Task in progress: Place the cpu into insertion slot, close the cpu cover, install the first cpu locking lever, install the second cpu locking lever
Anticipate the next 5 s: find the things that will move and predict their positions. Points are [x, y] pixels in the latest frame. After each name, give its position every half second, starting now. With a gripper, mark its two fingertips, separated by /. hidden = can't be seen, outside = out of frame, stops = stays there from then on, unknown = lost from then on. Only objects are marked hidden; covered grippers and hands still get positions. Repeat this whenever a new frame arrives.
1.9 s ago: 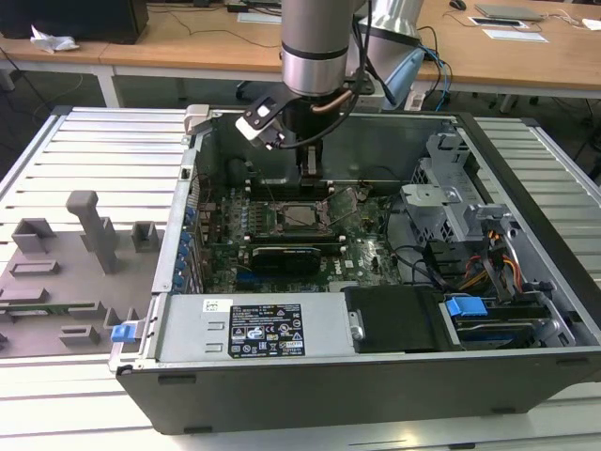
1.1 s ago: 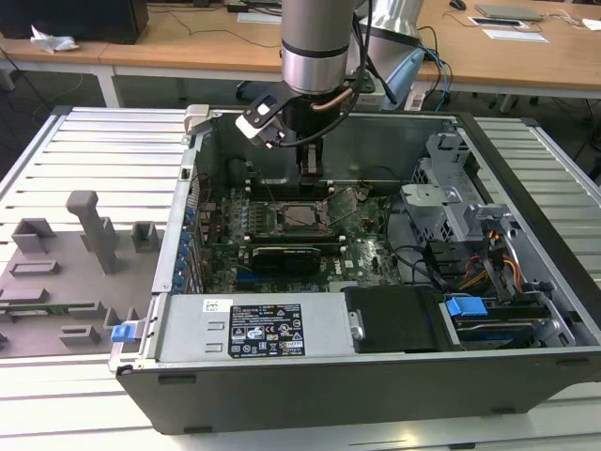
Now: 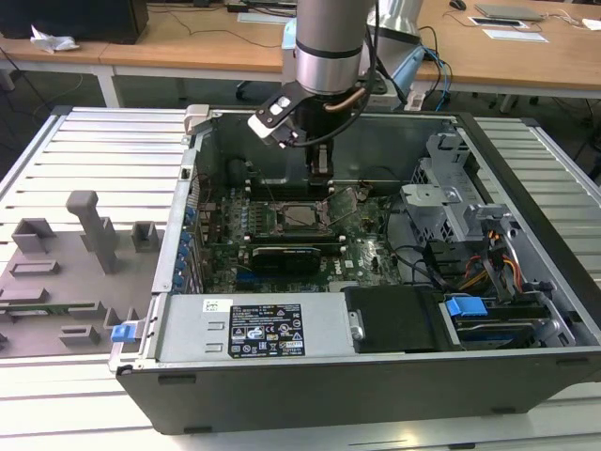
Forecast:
gripper: [313, 193]/[313, 193] [327, 193]/[327, 193] [339, 194]/[339, 193] [352, 194]/[352, 194] [365, 194]/[365, 193] [368, 195]/[368, 195] [368, 198]/[368, 198] [367, 201]/[367, 201] [366, 202]/[366, 202] [359, 202]/[358, 201] [350, 201]/[350, 201]

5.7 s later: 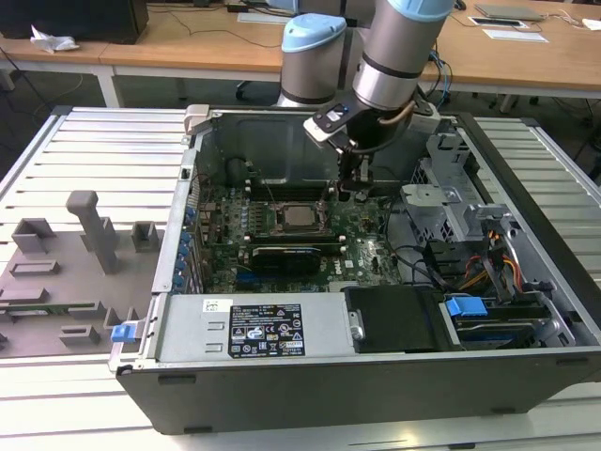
metal CPU socket cover: [327, 203] [323, 203] [320, 203] [301, 215] stops
gripper: [341, 200]/[341, 199] [336, 199]/[336, 198] [330, 198]/[330, 198] [330, 198]/[330, 198] [333, 198]/[333, 198] [320, 200]/[320, 199] [312, 203]/[312, 203] [308, 207]/[308, 207] [305, 210]/[305, 210] stops

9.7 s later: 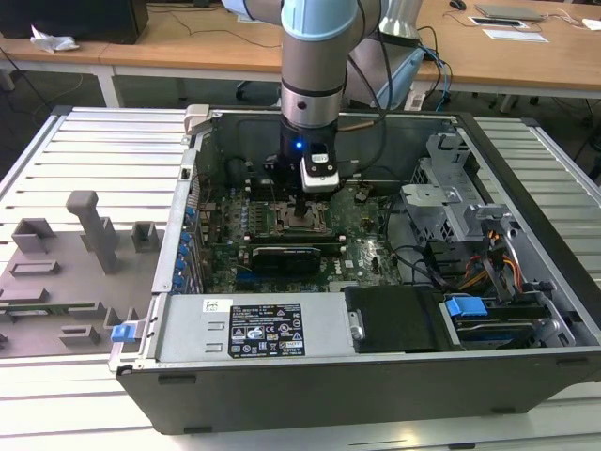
gripper: [302, 214]/[302, 214] [302, 214]/[302, 214] [302, 214]/[302, 214] [302, 214]/[302, 214] [302, 214]/[301, 214] [302, 214]/[301, 214] [298, 215]/[297, 215] [291, 215]/[290, 215] [284, 217]/[284, 217] stops

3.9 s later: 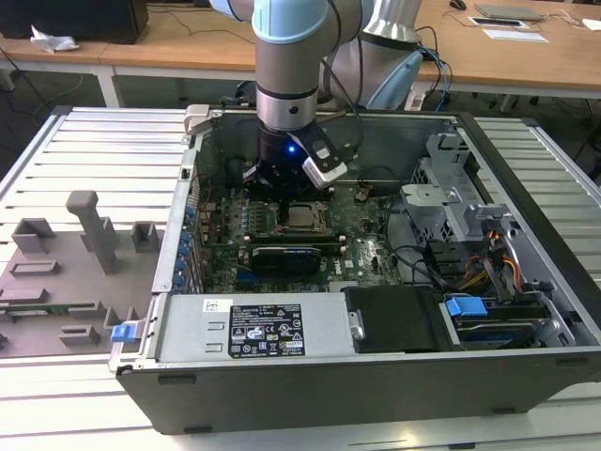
gripper: [286, 216]/[285, 216] [284, 218]/[284, 218] [284, 219]/[284, 219] [285, 219]/[284, 219] [287, 219]/[287, 219] [287, 216]/[287, 216] [292, 215]/[291, 215] [302, 216]/[301, 216] [302, 215]/[302, 215] [303, 210]/[303, 210] [304, 203]/[304, 204]

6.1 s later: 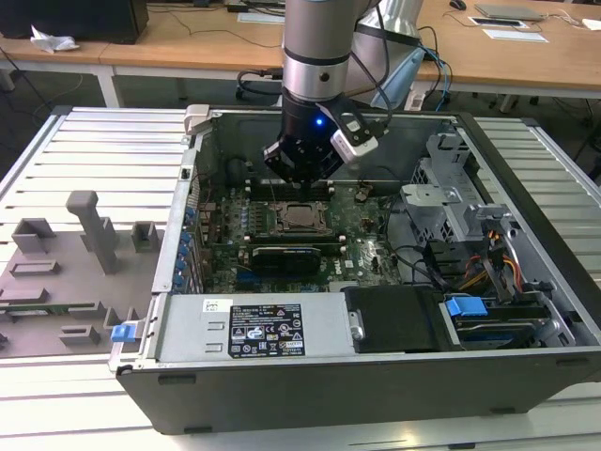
gripper: [304, 199]/[304, 199] [304, 199]/[304, 199] [304, 199]/[304, 199] [304, 199]/[304, 199] [304, 199]/[304, 199] [303, 199]/[302, 199] [293, 199]/[293, 199] [281, 199]/[280, 199] [273, 199]/[273, 199] [269, 194]/[268, 194] [263, 187]/[263, 187]

